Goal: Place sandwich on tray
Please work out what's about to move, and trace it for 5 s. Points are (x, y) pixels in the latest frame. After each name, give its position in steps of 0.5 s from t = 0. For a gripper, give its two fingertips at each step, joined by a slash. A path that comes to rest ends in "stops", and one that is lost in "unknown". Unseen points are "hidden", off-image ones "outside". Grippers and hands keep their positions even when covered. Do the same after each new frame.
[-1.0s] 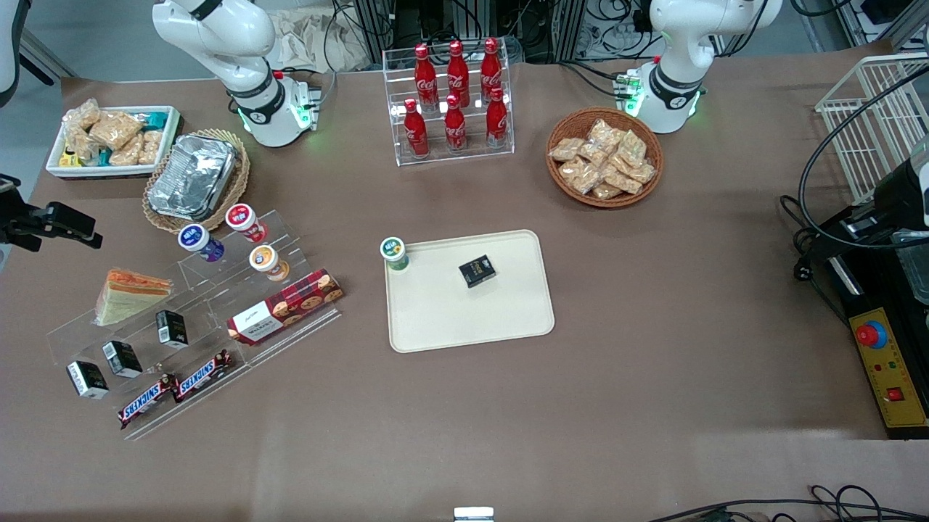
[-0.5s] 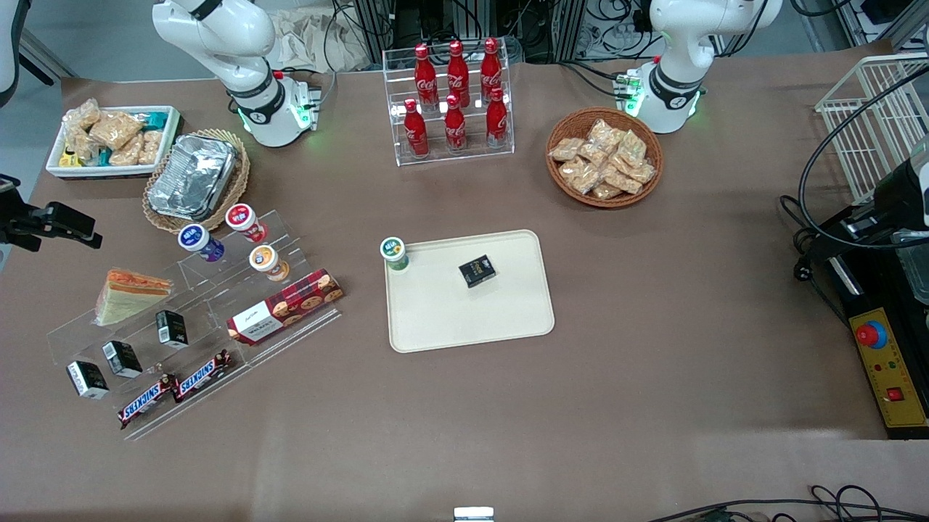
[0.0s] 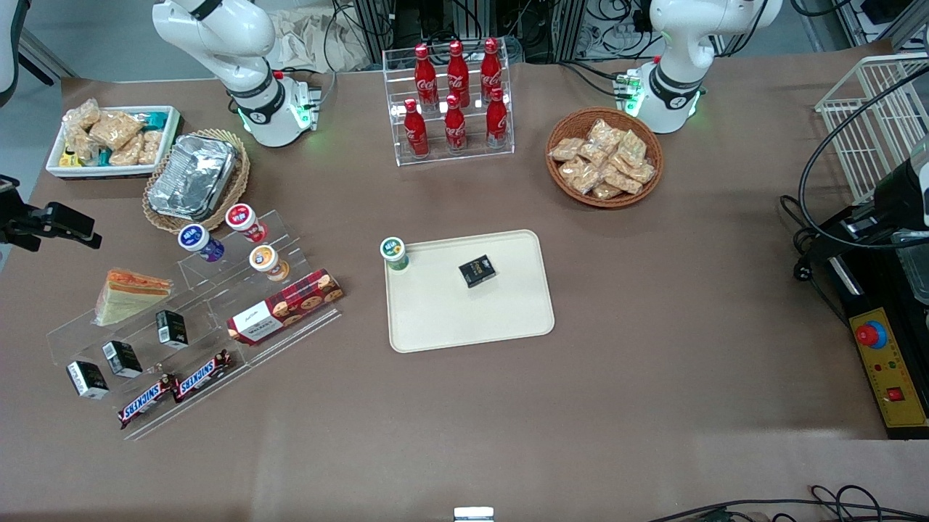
wrapped triangular sandwich: (129, 293) (129, 293) (129, 293) (129, 293) (129, 293) (118, 293) (98, 295) (78, 296) (188, 296) (305, 296) (411, 299)
black robot gripper: (96, 223)/(102, 242) (88, 238)/(97, 266) (81, 252)/(92, 290) (81, 264)/(93, 308) (102, 268)/(110, 311) (103, 273)/(111, 309) (88, 280)/(99, 304) (72, 287)/(86, 299) (185, 283)/(190, 296) (306, 279)/(300, 293) (414, 281)/(405, 299)

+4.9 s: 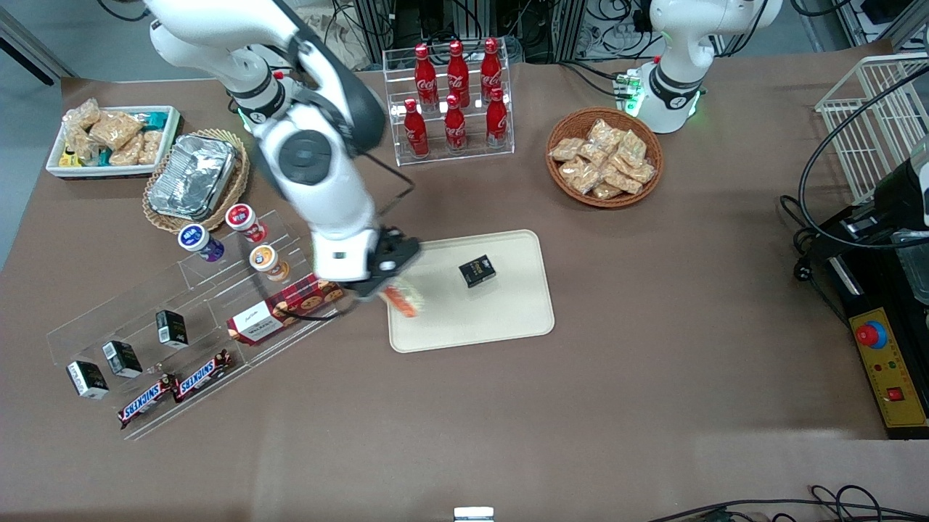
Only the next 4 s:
wrapped triangular sandwich: (404, 296) (439, 310) (461, 320) stops
black robot gripper: (408, 277)/(398, 294) (435, 297)/(432, 315) (452, 310)/(452, 328) (453, 311)/(454, 330) (455, 312)/(454, 338) (409, 300)/(404, 332) (299, 278)/(286, 312) (173, 259)/(171, 284) (97, 236)/(109, 256)

